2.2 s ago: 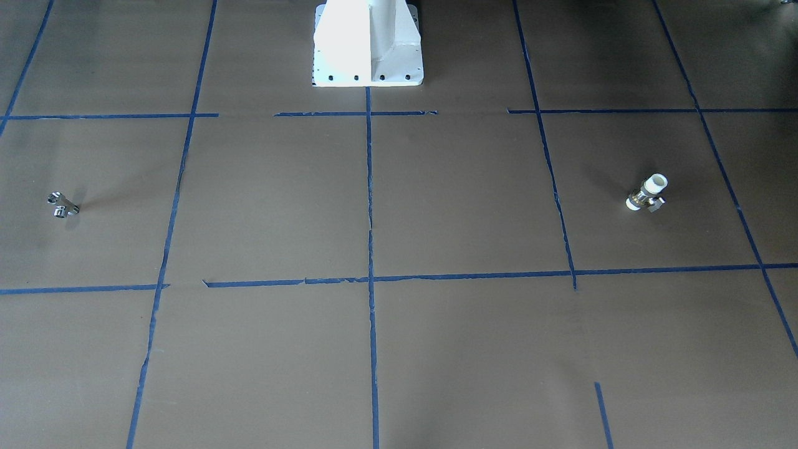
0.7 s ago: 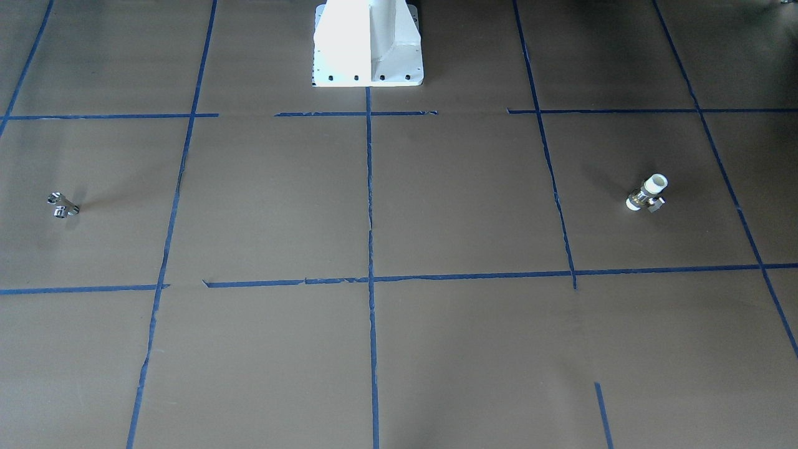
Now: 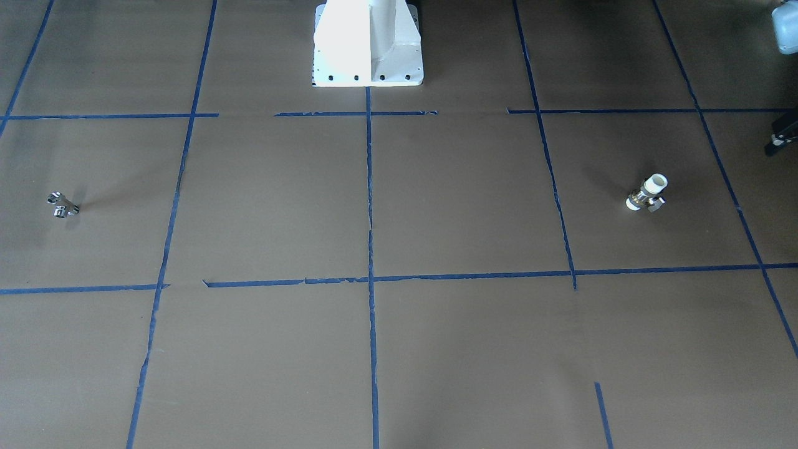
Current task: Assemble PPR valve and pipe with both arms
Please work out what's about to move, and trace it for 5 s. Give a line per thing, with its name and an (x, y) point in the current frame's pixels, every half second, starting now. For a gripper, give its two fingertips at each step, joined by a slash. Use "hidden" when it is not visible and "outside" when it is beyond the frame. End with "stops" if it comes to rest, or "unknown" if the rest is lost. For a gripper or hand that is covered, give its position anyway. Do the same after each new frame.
white PPR valve: (647, 193) (647, 193) (647, 193) (647, 193) (647, 193) (646, 193) (640, 194) (602, 195) (517, 191) (431, 188) (364, 185)
robot's left gripper: outside/(767, 154) (743, 175)/(699, 170) (695, 183)/(652, 180) (679, 183)/(636, 179) (674, 185)/(633, 181) (667, 187)/(636, 184) (655, 186)/(639, 184) (615, 189)/(599, 188) (504, 182)/(487, 182) (410, 171)/(393, 173) (369, 178)/(352, 181)

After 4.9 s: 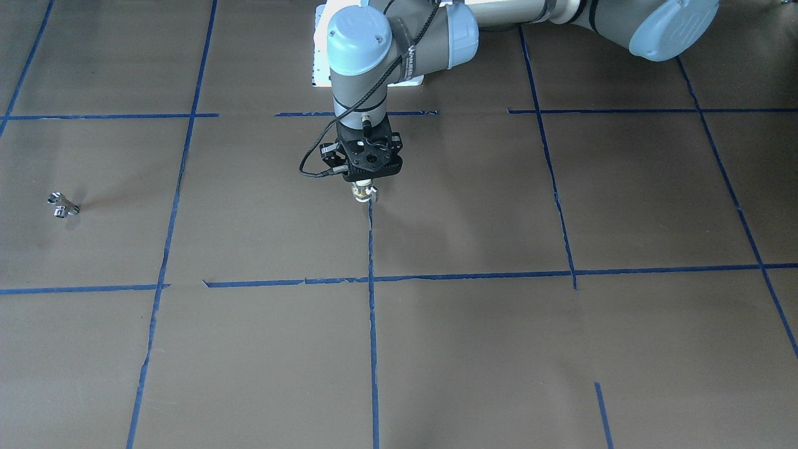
robot's left gripper: (370, 177)/(352, 179) (372, 183)/(355, 186) (376, 185)/(359, 188) (383, 189)/(361, 192) (393, 184)/(348, 189) (454, 186)/(408, 186) (590, 192)/(541, 184) (759, 173)/(706, 162) outside/(779, 133) outside/(782, 130) outside/(781, 127)
robot's right gripper: outside outside outside outside outside outside outside outside (8, 179)/outside (44, 183)/outside (60, 186)/(10, 189)

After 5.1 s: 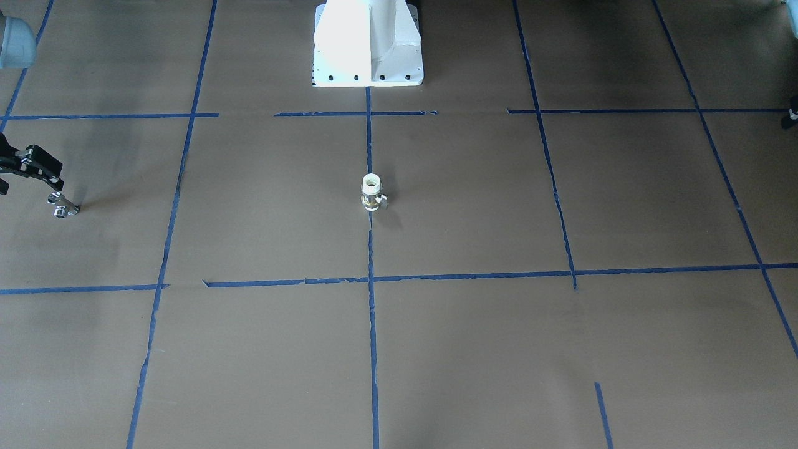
chrome pipe fitting: (62, 205) (62, 205) (62, 205) (63, 205) (64, 206) (84, 209) (105, 213) (173, 204) (275, 184) (341, 175) (370, 174)
robot's left gripper: outside/(780, 127) outside/(781, 126) outside/(781, 126) outside/(781, 126) outside/(781, 126) outside/(781, 125) outside/(792, 118) outside stops
robot's right gripper: (62, 187)/(12, 191) (73, 196)/(26, 202) (81, 195)/(34, 201) (82, 196)/(38, 202) (72, 200)/(58, 202) (71, 203)/(57, 204) (92, 212)/(77, 213) (200, 200)/(186, 198) (301, 179)/(288, 174) (363, 174)/(351, 167) (377, 174)/(365, 167)

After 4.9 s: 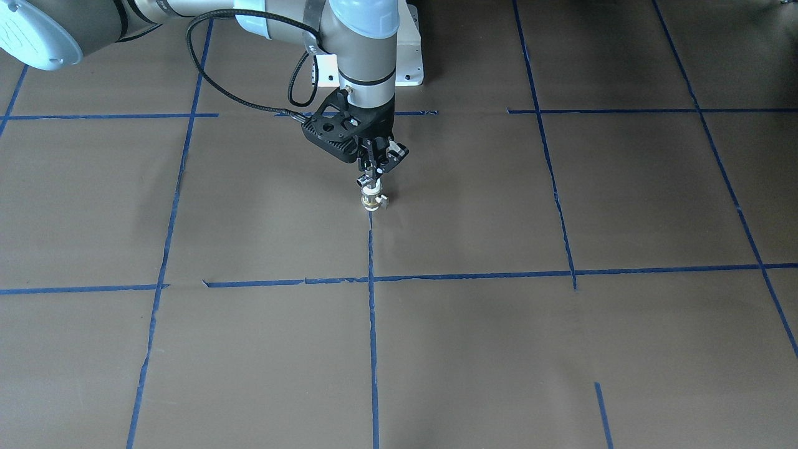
robot's right gripper: (377, 175)/(366, 168) (375, 172)/(364, 165) (377, 170)/(365, 163) (377, 168)/(366, 162) (375, 169)/(364, 162) (375, 172)/(363, 165) (381, 175)/(356, 161) (382, 182)/(339, 162) (287, 235)/(236, 216) (115, 261)/(54, 255) outside

